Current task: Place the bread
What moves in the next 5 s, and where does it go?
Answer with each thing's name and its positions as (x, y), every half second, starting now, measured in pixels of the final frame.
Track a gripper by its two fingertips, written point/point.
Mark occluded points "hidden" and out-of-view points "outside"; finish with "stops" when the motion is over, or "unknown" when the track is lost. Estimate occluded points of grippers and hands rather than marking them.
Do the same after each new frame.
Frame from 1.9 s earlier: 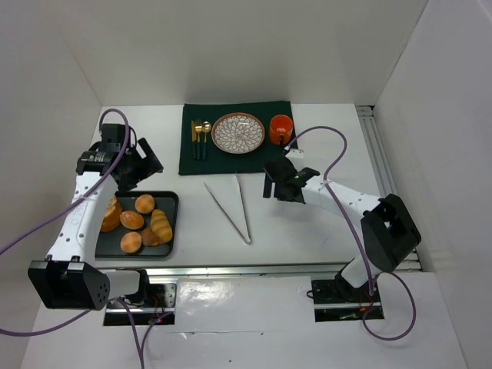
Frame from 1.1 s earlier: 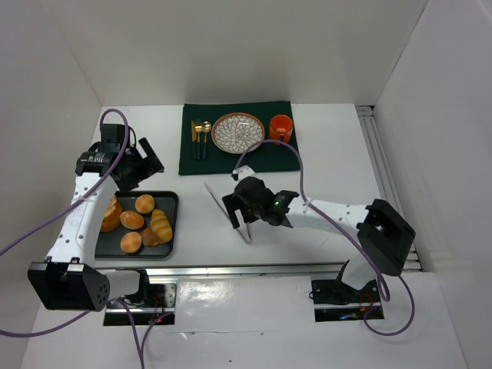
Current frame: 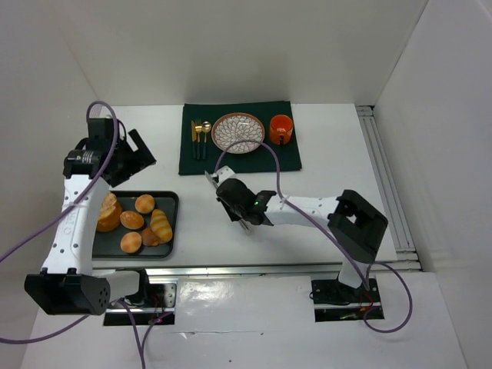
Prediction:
metal tongs: (226, 201) (189, 202) (184, 217) (184, 228) (184, 218) (221, 166) (253, 140) (256, 136) (208, 132) (176, 152) (171, 156)
striped oblong bread roll: (161, 225) (161, 225) (161, 225) (161, 225) (162, 213) (207, 157) hidden hidden (250, 132) stops
robot's left gripper: (128, 177)/(152, 162) (106, 175)/(130, 157) (104, 176)/(128, 157) (103, 176)/(128, 157) (103, 176)/(127, 157) (102, 176)/(126, 157) (104, 177)/(128, 158) (108, 178)/(131, 160) (115, 180)/(138, 162) (121, 186)/(142, 167) (123, 190)/(143, 172)
robot's right gripper: (230, 210)/(234, 208) (189, 217)/(196, 210) (186, 230)/(198, 218) (183, 237)/(195, 225) (187, 226)/(194, 219) (216, 171)/(226, 167) (249, 145)/(259, 143) (249, 144)/(264, 140) (205, 138)/(220, 133) (166, 157)/(185, 150) (173, 146)/(195, 138)

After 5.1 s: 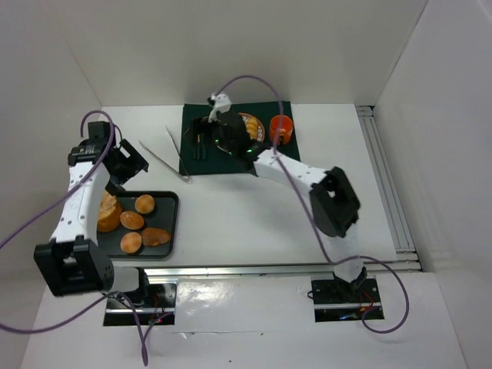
metal tongs: (171, 156) (171, 156) (171, 156) (170, 156) (167, 155) (149, 158) (119, 194) (113, 198) (110, 198) (112, 203) (112, 205)
robot's left gripper: (125, 188)/(146, 170) (156, 173)/(175, 159) (167, 172)/(185, 159) (166, 176)/(183, 163) (169, 167)/(174, 163) (150, 158)/(155, 155) (124, 199)/(136, 192) (112, 201)/(125, 194) (106, 201)/(121, 194) (109, 209)/(126, 202) (116, 208)/(121, 206)
robot's right gripper: (184, 136)/(207, 128) (222, 158)/(247, 151) (247, 175)/(273, 168) (251, 179)/(277, 174) (251, 182)/(277, 176) (249, 186)/(274, 180) (245, 190)/(269, 182) (248, 193)/(271, 186) stops

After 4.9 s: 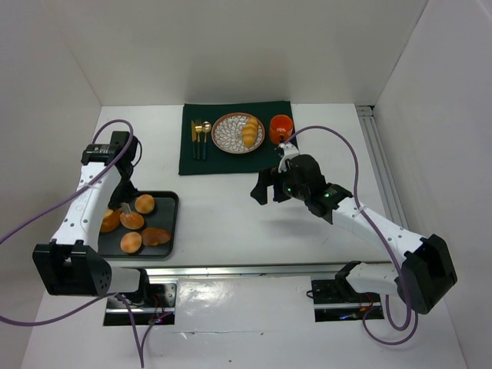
metal tongs: (112, 205) (110, 199) (111, 157) (189, 119) (222, 116) (227, 122) (230, 125) (222, 125) (202, 180) (211, 207) (215, 215)
large round orange bread: (101, 212) (99, 204) (101, 155) (188, 115) (221, 118) (228, 125) (232, 128) stops
robot's left gripper: (114, 209)/(123, 205) (111, 201)/(117, 198) (109, 161)/(116, 158) (190, 124)/(196, 123) (216, 125)/(222, 124) (223, 134)/(229, 133) (224, 133)/(237, 133) (217, 129)/(230, 129) (197, 196)/(209, 195) (202, 225)/(223, 219) (207, 201)/(233, 194)
robot's right gripper: (252, 193)/(273, 187) (252, 193)/(273, 187) (252, 192)/(275, 187) (277, 172)/(303, 174) (287, 177)/(314, 182) (284, 179)/(311, 183) (282, 180)/(309, 184) (282, 180)/(309, 184) (280, 180)/(306, 184) (277, 183)/(304, 186) (279, 186)/(306, 190)

